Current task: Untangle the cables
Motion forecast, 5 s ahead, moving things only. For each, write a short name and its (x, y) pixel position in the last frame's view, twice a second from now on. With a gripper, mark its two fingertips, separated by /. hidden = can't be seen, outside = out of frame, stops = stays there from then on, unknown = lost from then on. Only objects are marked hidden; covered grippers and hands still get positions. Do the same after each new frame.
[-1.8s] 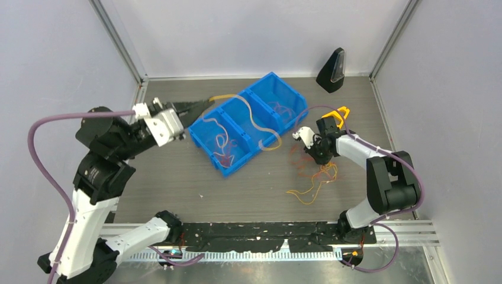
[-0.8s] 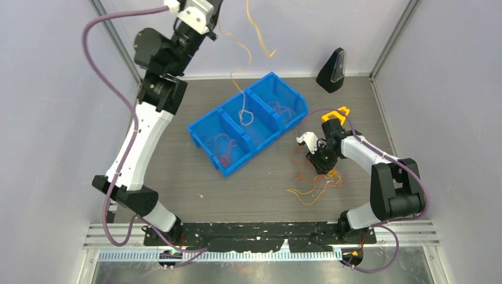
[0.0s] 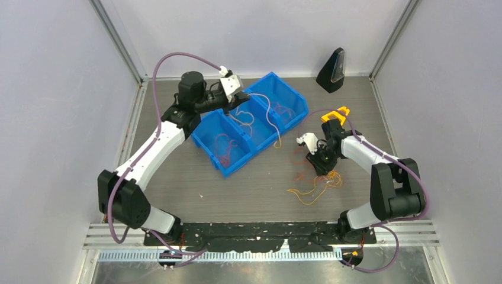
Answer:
yellow cable: (256, 117) (250, 118) (251, 123) stops
yellow cable: (317, 186) (318, 187) (316, 187) (306, 188) (302, 186) (299, 183) (299, 180) (299, 180) (310, 177) (320, 175) (319, 174)
red cable: (304, 165) (305, 167) (302, 168) (288, 170) (287, 170) (285, 171) (285, 172) (286, 173) (265, 158) (240, 138) (232, 128)
thin purple cable: (305, 166) (305, 166) (303, 167) (291, 170) (288, 171) (286, 171) (285, 171) (286, 172) (269, 172) (252, 176) (249, 180)
thin purple cable: (322, 179) (322, 180) (321, 180) (311, 177) (305, 174) (303, 171) (302, 169) (303, 169) (316, 170) (327, 171) (326, 170)
robot's left gripper: (249, 97)/(250, 98) (242, 99)/(242, 99) (247, 92)/(250, 105) (229, 118)/(240, 140) (233, 143)/(244, 165) (239, 158)/(249, 180) (252, 166)/(260, 185) (275, 170)/(280, 179) (257, 151)/(257, 151) (223, 96)/(224, 97) (215, 79)/(216, 80)
robot's right gripper: (318, 175)/(321, 170) (319, 176)/(322, 172) (318, 177)/(318, 177) (300, 170)/(303, 164) (311, 182)/(318, 172) (311, 174)/(311, 173) (309, 168)/(309, 168) (310, 169)/(310, 169) (327, 169)/(327, 169) (333, 170)/(333, 170) (325, 167)/(333, 158)

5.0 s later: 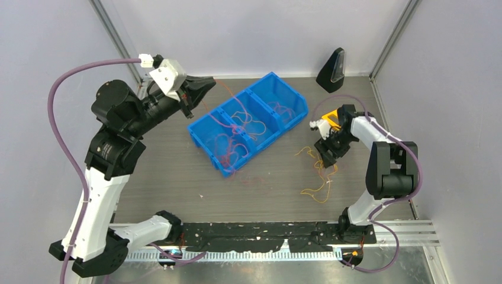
red cable: (232, 129) (232, 130) (232, 129) (231, 123) (221, 105) (192, 100) (222, 115) (225, 133) (229, 145) stops
thin purple cable: (249, 180) (247, 179) (246, 178) (250, 176) (273, 168) (283, 167) (284, 167) (288, 164) (284, 156) (277, 144) (274, 136)
robot's left gripper: (215, 79)/(216, 80) (220, 85)/(221, 86) (215, 87)/(216, 87) (213, 90)/(213, 91) (191, 68)/(192, 68) (175, 47)/(176, 47) (206, 65)/(207, 66) (218, 99)/(219, 99) (218, 125)/(218, 126) (232, 109)/(244, 132) (261, 125)/(271, 145)
robot's right gripper: (324, 167)/(333, 158) (272, 161)/(280, 146) (247, 187)/(255, 171) (242, 185)/(244, 178) (289, 173)/(289, 172) (308, 169)/(308, 168) (305, 167)/(305, 167) (305, 160)/(305, 159) (302, 151)/(302, 151) (291, 141)/(291, 141) (283, 134)/(284, 133)

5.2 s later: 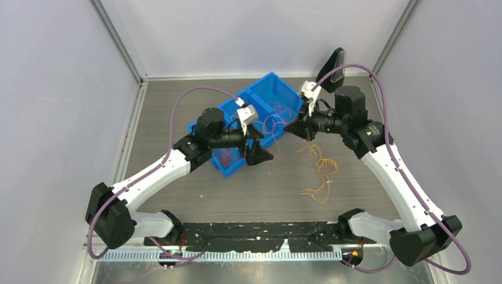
thin purple cable: (274, 132) (276, 123) (281, 113) (288, 97) (281, 109) (279, 104) (280, 91) (286, 93) (283, 97) (279, 103) (278, 104)
robot's left gripper: (265, 137)/(274, 156) (279, 143)/(283, 152) (269, 149)/(269, 149) (279, 94)/(280, 95) (288, 77)/(288, 77) (287, 109)/(287, 109) (259, 99)/(271, 115) (213, 106)/(231, 122) (202, 114)/(222, 129) (203, 116)/(223, 131) (210, 118)/(227, 133)
robot's right gripper: (284, 128)/(285, 128) (283, 122)/(283, 122) (293, 107)/(293, 107) (293, 97)/(293, 97) (279, 122)/(279, 122) (279, 93)/(279, 93) (284, 82)/(284, 81) (291, 78)/(291, 78) (283, 84)/(283, 83) (282, 101)/(292, 92) (322, 170)/(333, 157)

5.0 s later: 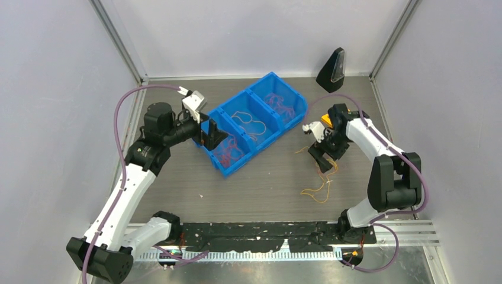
yellow cable: (320, 173) (308, 164) (292, 163) (285, 170) (286, 164) (282, 158) (277, 164) (277, 175) (290, 188) (294, 192) (290, 189)
thin purple cable: (325, 170) (313, 159) (295, 157) (289, 165) (297, 158) (317, 152) (331, 169) (321, 173) (311, 174) (310, 176) (308, 179)
robot's left gripper: (210, 118)/(228, 133) (214, 125)/(230, 142) (246, 141)/(253, 164) (269, 143)/(272, 167) (265, 152)/(265, 152) (217, 141)/(217, 142) (203, 129)/(203, 129) (229, 164)/(229, 165) (278, 184)/(278, 190) (293, 177)/(297, 197) (292, 190)/(292, 191)
robot's right gripper: (323, 171)/(334, 158) (318, 157)/(318, 157) (300, 152)/(300, 152) (296, 161)/(296, 161) (299, 156)/(299, 155) (331, 149)/(331, 149) (351, 162)/(352, 161) (320, 167)/(320, 166) (310, 166)/(311, 166) (311, 167)/(311, 167) (309, 170)/(312, 169)

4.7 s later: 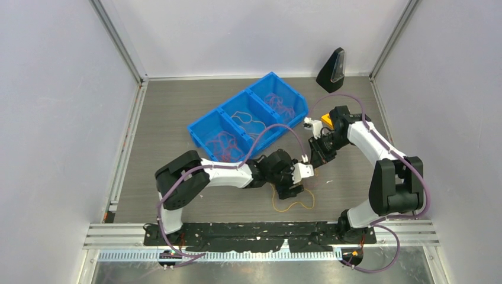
yellow cable: (293, 193) (287, 186) (280, 176) (277, 170) (258, 148) (223, 113) (229, 119) (233, 117) (244, 119) (251, 126) (251, 126)
thin purple cable: (310, 177) (307, 181) (300, 177) (295, 174) (294, 167) (303, 164) (303, 164) (304, 164) (304, 164) (303, 163) (287, 143)
robot's left gripper: (294, 180)/(296, 196) (281, 186)/(281, 187) (280, 168)/(280, 169) (277, 162)/(278, 162) (261, 145)/(261, 145) (216, 109)/(216, 109) (222, 108)/(223, 109) (236, 103)/(236, 103) (247, 105)/(248, 105) (236, 98)/(257, 99) (207, 86)/(228, 95)
robot's right gripper: (310, 168)/(311, 168) (308, 168)/(316, 165) (310, 171)/(321, 166) (297, 163)/(302, 164) (308, 161)/(308, 161) (319, 156)/(320, 156) (321, 155)/(321, 155) (321, 155)/(321, 155) (322, 156)/(322, 156) (321, 156)/(322, 156) (314, 136)/(315, 136)

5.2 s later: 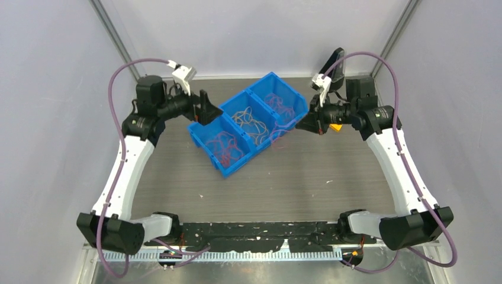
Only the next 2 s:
thin purple cable: (281, 134) (246, 137) (240, 117) (262, 96) (275, 98)
robot's left gripper: (205, 101)/(223, 111) (187, 99)/(209, 109) (165, 101)/(188, 102) stops
robot's right gripper: (297, 126)/(297, 125) (254, 123)/(254, 122) (240, 112)/(240, 111) (271, 72)/(271, 72) (274, 85)/(285, 76)

